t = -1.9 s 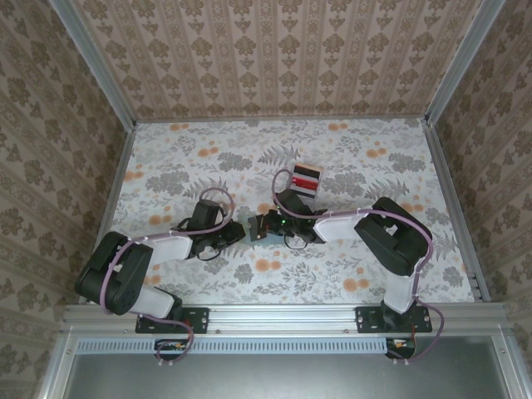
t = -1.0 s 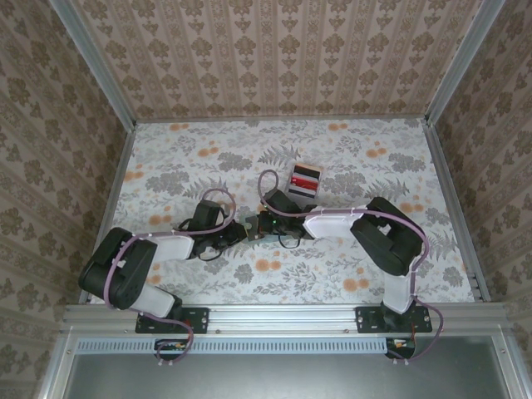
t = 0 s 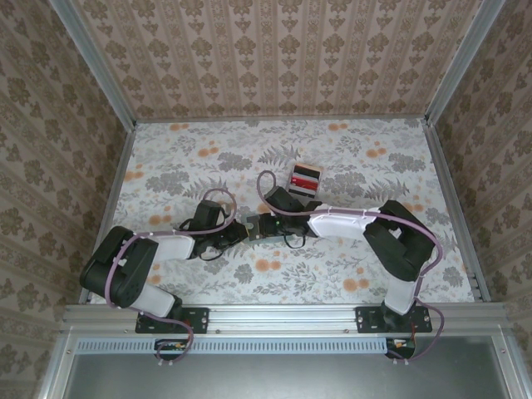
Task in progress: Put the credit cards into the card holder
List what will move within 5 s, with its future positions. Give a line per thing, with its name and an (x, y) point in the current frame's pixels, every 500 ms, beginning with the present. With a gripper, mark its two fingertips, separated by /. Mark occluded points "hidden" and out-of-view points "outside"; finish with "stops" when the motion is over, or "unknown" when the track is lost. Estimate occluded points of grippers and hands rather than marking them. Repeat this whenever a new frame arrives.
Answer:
green card holder with clear sleeves: (269, 228) (270, 227) (272, 226) (274, 226) (276, 225) (276, 226) (274, 227) (272, 228) (261, 234) (256, 236) (253, 237)
black credit card: (256, 228) (257, 227) (260, 226) (262, 226) (265, 226) (265, 229) (263, 230) (261, 232) (262, 241) stops
robot's left gripper: (245, 235)/(247, 234) (245, 235)/(249, 233) (246, 235)/(251, 232) (230, 232)/(237, 228) (258, 211)/(263, 209) (264, 224)/(267, 223) (259, 223)/(267, 220) (258, 211)/(263, 210) (245, 238)/(250, 237) (245, 245)/(255, 242) (249, 227)/(260, 224)
robot's right gripper: (263, 227)/(268, 227) (267, 230)/(267, 230) (263, 229)/(264, 229) (277, 227)/(277, 227) (280, 226)/(280, 226) (291, 220)/(292, 220) (295, 213)/(295, 213) (298, 237)/(299, 237) (278, 221)/(278, 222) (247, 220)/(247, 220) (262, 195)/(268, 194)

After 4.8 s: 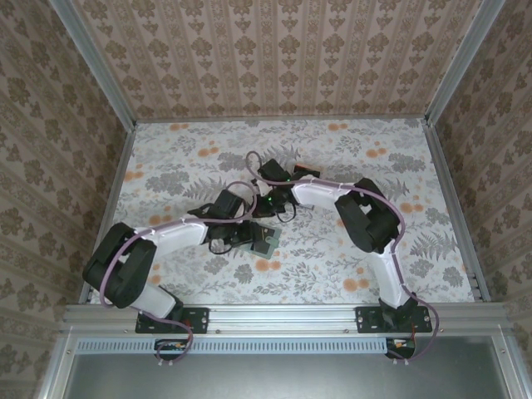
robot's left gripper: (250, 240)/(260, 238) (247, 210)/(258, 207) (269, 188)/(280, 185) (281, 185)/(291, 182) stops
robot's right gripper: (254, 215)/(255, 215) (287, 170)/(301, 169) (307, 172)/(325, 169) (304, 172)/(322, 169) (307, 172)/(322, 169) (310, 171)/(325, 168) (311, 170)/(324, 168) (312, 168)/(324, 167) (313, 167)/(323, 165) (314, 165)/(327, 164) (316, 165)/(322, 164)

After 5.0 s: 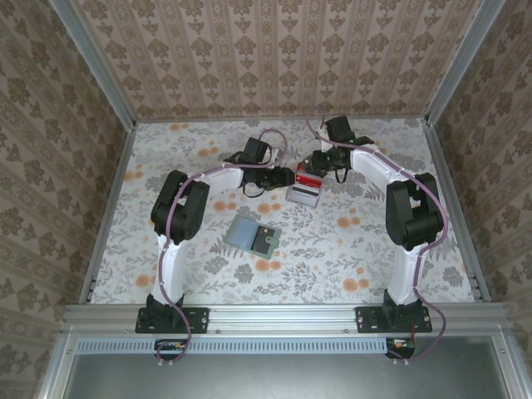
green card holder with clear sleeves: (253, 237) (253, 237) (253, 237) (253, 237) (253, 237) (253, 237) (254, 237) (257, 236) (260, 236) (266, 231) (268, 230)
black credit card: (263, 240) (263, 240) (263, 240) (263, 240) (263, 240) (263, 240) (265, 240) (268, 239) (271, 239) (278, 232) (279, 230)
black credit card: (312, 165) (311, 161) (312, 162) (306, 170) (298, 178) (281, 207) (263, 236) (261, 236) (261, 235) (260, 229) (257, 229)
robot's left gripper: (284, 186)/(294, 184) (284, 186)/(294, 184) (284, 186)/(294, 183) (280, 182)/(291, 179) (243, 192)/(254, 187) (218, 216)/(229, 211) (226, 233)/(236, 228) (233, 235)/(241, 232) (235, 235)/(241, 232) (239, 235)/(242, 233) (241, 235)/(244, 233)
robot's right gripper: (316, 165)/(321, 164) (318, 161)/(318, 161) (316, 159)/(317, 159) (318, 151)/(318, 151) (311, 163)/(311, 163) (281, 214)/(281, 214) (269, 235)/(269, 235) (266, 235)/(266, 235) (268, 232)/(268, 232) (267, 228)/(267, 228) (263, 227)/(264, 227)

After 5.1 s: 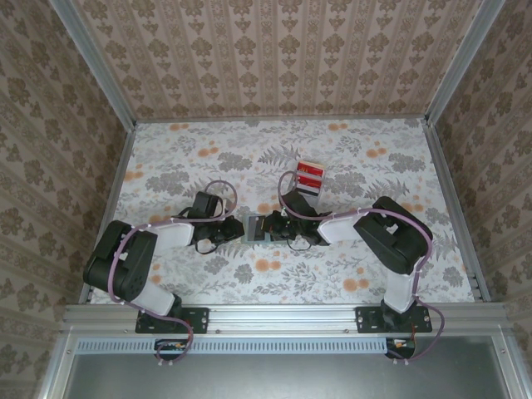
robot's left gripper: (241, 235)/(244, 233) (241, 236)/(242, 235) (242, 238)/(242, 238) (243, 229)/(243, 229) (229, 229)/(229, 229) (229, 230)/(229, 230) (229, 230)/(229, 230) (236, 230)/(239, 228) (248, 224)/(251, 220) (246, 217)/(250, 213) (250, 223)/(255, 218)
robot's right gripper: (263, 227)/(264, 228) (268, 221)/(275, 223) (273, 225)/(282, 226) (257, 228)/(270, 226) (248, 235)/(261, 229) (254, 236)/(263, 231) (260, 234)/(260, 234) stops

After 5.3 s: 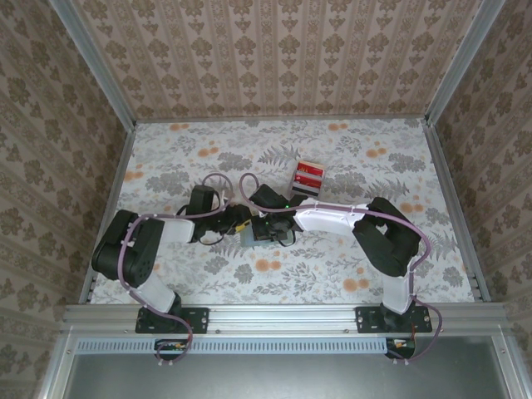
black credit card: (261, 228) (263, 228) (264, 228) (264, 227) (267, 227) (268, 227) (274, 229) (279, 230) stops
robot's left gripper: (248, 223)/(253, 217) (250, 225)/(256, 220) (253, 223)/(256, 221) (254, 221)/(254, 221) (254, 220)/(254, 220) (257, 217)/(260, 215) (266, 218)/(271, 216) (273, 218)/(277, 216) (281, 224)/(288, 222) (261, 200)/(270, 197) (282, 186)/(292, 184)
robot's right gripper: (258, 230)/(259, 230) (258, 230)/(258, 230) (259, 229)/(259, 229) (260, 228)/(261, 228) (271, 222)/(272, 222) (269, 230)/(269, 230) (272, 231)/(275, 231) (289, 232)/(289, 232) (312, 219)/(313, 220) (314, 185)/(328, 187) (312, 168)/(329, 164)

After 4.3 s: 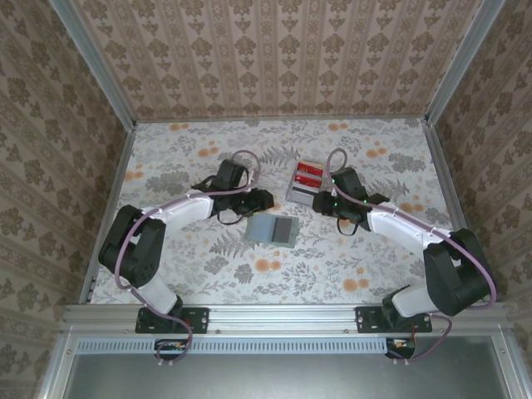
red credit card: (309, 170) (310, 170) (310, 170) (311, 170) (311, 170) (311, 170) (312, 169) (313, 167) (313, 165) (314, 164) (318, 162)
robot's left gripper: (266, 209)/(274, 206) (272, 187)/(281, 184) (287, 189)/(297, 187) stops
robot's right gripper: (317, 203)/(326, 205) (312, 175)/(328, 173) (310, 171)/(326, 166) (311, 167)/(327, 162) (308, 168)/(324, 163) (307, 169)/(323, 164) (310, 166)/(326, 162) (312, 164)/(323, 161) (314, 162)/(321, 160) stops

